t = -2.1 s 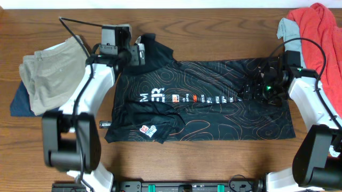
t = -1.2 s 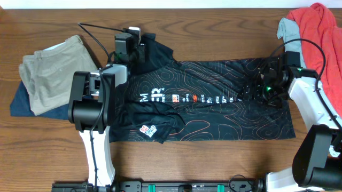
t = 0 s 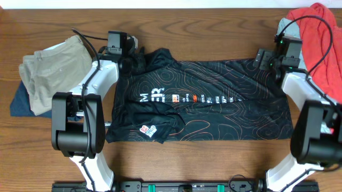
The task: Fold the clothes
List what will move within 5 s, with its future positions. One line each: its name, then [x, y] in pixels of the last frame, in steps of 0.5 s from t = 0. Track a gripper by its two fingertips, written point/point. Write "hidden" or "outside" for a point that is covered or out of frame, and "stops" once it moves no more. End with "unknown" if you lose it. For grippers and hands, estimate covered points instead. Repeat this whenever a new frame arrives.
black patterned jersey: [196, 101] [196, 101] [197, 103] [199, 108] [199, 114] [199, 117] stops
robot's left gripper: [145, 63]/[146, 63] [144, 66]/[144, 66] [142, 72]/[142, 72] [131, 79]/[132, 79] [121, 103]/[122, 103] [114, 114]/[115, 114] [114, 117]/[114, 117] [115, 113]/[124, 111] [115, 118]/[125, 116] stops
robot's right gripper: [260, 54]/[282, 59] [265, 57]/[283, 62] [274, 62]/[274, 62] [283, 76]/[283, 76] [287, 99]/[287, 100] [294, 113]/[294, 113] [293, 115]/[298, 117] [282, 111]/[291, 116] [276, 118]/[292, 125] [285, 121]/[301, 127] [282, 119]/[297, 124]

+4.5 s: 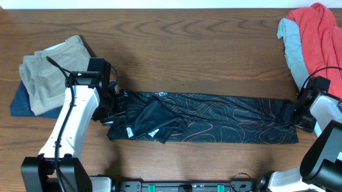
black patterned jersey: [199, 118] [199, 118] [199, 118] [196, 118] [187, 117] [179, 117] [175, 117] stops
robot's right gripper: [285, 121]/[301, 127] [282, 119]/[297, 124] [280, 118]/[289, 121] [283, 122]/[283, 122] [254, 107]/[254, 107] [217, 109]/[217, 109] [189, 110]/[200, 109] [208, 110]/[220, 110] [209, 111]/[221, 111] [208, 116]/[219, 116] [206, 118]/[216, 118]

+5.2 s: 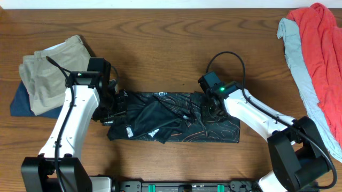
black patterned jersey: [175, 117] [175, 117] [175, 117] [174, 117] [173, 118] [171, 118] [167, 116] [176, 118] [182, 119] stops
robot's left gripper: [115, 117]/[125, 115] [115, 117]/[125, 115] [111, 114]/[128, 110] [113, 111]/[131, 109] [116, 112]/[130, 111] [124, 115]/[125, 115] [119, 95]/[120, 95] [188, 104]/[190, 104] [208, 115]/[214, 116] [167, 98]/[174, 99] [117, 93]/[126, 90]
robot's right gripper: [210, 119]/[213, 119] [181, 133]/[185, 130] [194, 128]/[202, 125] [212, 121]/[221, 120] [230, 118]/[239, 118] [247, 113]/[256, 114] [262, 110]/[272, 113] [261, 111]/[271, 114] [258, 110]/[269, 113] [226, 107]/[238, 106] [198, 117]/[208, 113]

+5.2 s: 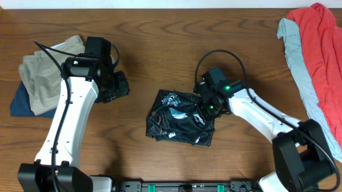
black patterned jersey: [181, 118] [182, 118] [182, 118] [182, 118] [189, 119] [189, 119] [189, 119] [189, 119] [185, 120] stops
robot's left gripper: [117, 94]/[126, 91] [117, 94]/[126, 91] [116, 96]/[127, 92] [116, 97]/[127, 93] [116, 97]/[127, 93] [117, 99]/[135, 94] [150, 89]/[167, 91] [164, 96]/[179, 100] [151, 119]/[168, 121] [149, 122]/[166, 121] [159, 88]/[180, 95]
robot's right gripper: [201, 116]/[203, 115] [220, 104]/[229, 103] [207, 104]/[218, 102] [196, 121]/[201, 119] [220, 137]/[224, 136] [224, 128]/[228, 127] [212, 122]/[216, 122] [203, 137]/[207, 136] [208, 133]/[211, 132] [223, 110]/[230, 109] [223, 118]/[235, 117]

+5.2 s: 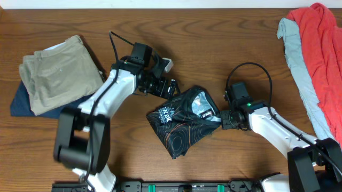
black patterned jersey: [184, 121] [184, 121] [172, 113] [142, 92] [113, 71] [73, 62] [62, 68] [54, 72] stops
robot's left gripper: [163, 87]/[181, 94] [172, 97]/[186, 102] [181, 106]/[188, 109] [181, 107]/[181, 107] [117, 60]/[118, 60] [37, 61]/[38, 61] [23, 77]/[43, 59] [86, 54]/[112, 47] [105, 108]/[132, 103] [94, 114]/[124, 111] [86, 126]/[117, 124]
robot's right gripper: [225, 122]/[237, 121] [225, 122]/[238, 121] [225, 122]/[238, 121] [232, 108]/[249, 109] [237, 108]/[254, 109] [237, 107]/[254, 108] [233, 104]/[257, 105] [224, 89]/[249, 89] [235, 98]/[262, 99] [250, 107]/[280, 108] [250, 120]/[280, 121]

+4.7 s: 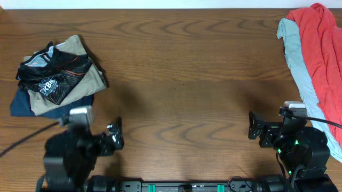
robot's left gripper: [90, 121]/[120, 119] [86, 126]/[117, 124] [87, 126]/[117, 124] [87, 126]/[117, 124] [87, 126]/[117, 124] [87, 126]/[117, 124] [87, 126]/[117, 124] [87, 131]/[118, 130] [99, 114]/[126, 114] [97, 107]/[126, 110] [97, 107]/[126, 110]
robot's right gripper: [252, 111]/[282, 112] [249, 127]/[279, 127] [249, 135]/[278, 136] [249, 112]/[279, 109] [248, 108]/[278, 106] stops

